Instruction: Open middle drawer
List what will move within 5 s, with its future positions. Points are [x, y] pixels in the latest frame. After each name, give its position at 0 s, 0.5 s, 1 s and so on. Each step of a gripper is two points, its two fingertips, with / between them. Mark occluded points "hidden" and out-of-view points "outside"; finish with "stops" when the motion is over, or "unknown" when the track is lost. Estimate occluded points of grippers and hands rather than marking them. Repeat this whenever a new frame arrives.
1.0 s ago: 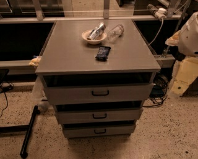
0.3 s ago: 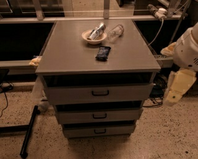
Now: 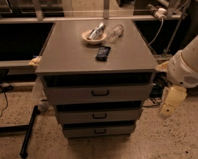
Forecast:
robot gripper: [156, 68]/[163, 117] [154, 73]/[161, 122] [149, 86]/[156, 135] [138, 105]/[142, 148] [131, 112]/[134, 150] [131, 113]/[134, 151] [128, 112]/[131, 149] [125, 110]/[127, 145] [122, 108]/[123, 140] [120, 105]/[121, 136] [119, 102]/[120, 130]

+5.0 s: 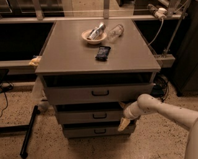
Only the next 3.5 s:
gray drawer with black handle: [99, 115] [99, 115] [99, 115] [99, 115] [99, 117] [99, 118] [99, 120] [99, 122]
robot gripper: [119, 102]/[120, 130] [119, 104]/[120, 132] [118, 105]/[120, 134] [119, 106]/[121, 135] [120, 108]/[123, 137] [121, 110]/[125, 140] [123, 113]/[127, 143] [124, 116]/[129, 146]

